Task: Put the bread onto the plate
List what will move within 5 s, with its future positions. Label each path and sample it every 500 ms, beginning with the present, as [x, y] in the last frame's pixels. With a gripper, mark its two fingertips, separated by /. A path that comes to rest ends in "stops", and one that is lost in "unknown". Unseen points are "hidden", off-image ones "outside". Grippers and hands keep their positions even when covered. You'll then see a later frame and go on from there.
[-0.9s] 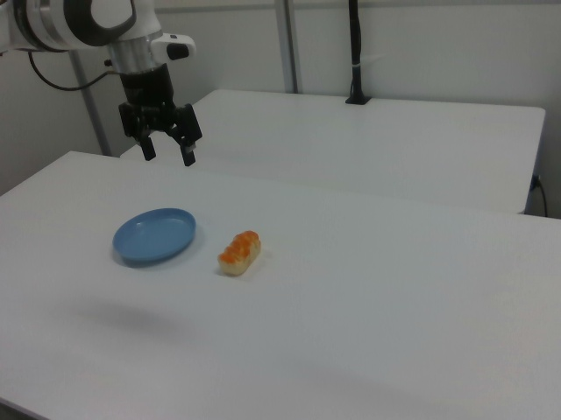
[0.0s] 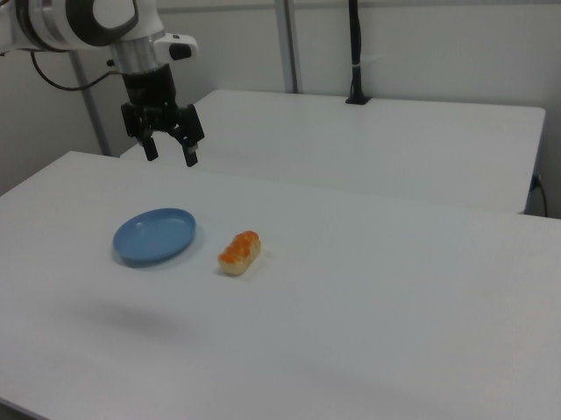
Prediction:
orange-topped bread roll: [239, 253] [239, 253] [239, 253] [239, 253] [239, 253] [238, 248] [236, 238] [208, 231] [167, 227] [159, 227] [160, 229]
gripper: [193, 164]/[157, 160] [198, 164]/[160, 161] [234, 192]/[198, 188] [257, 232]/[224, 226] [259, 252]/[229, 244] [257, 257]/[231, 251] [251, 256]/[240, 253] [194, 207]/[182, 205] [165, 220]/[152, 218] [172, 231]/[153, 228] [174, 194]/[146, 190]

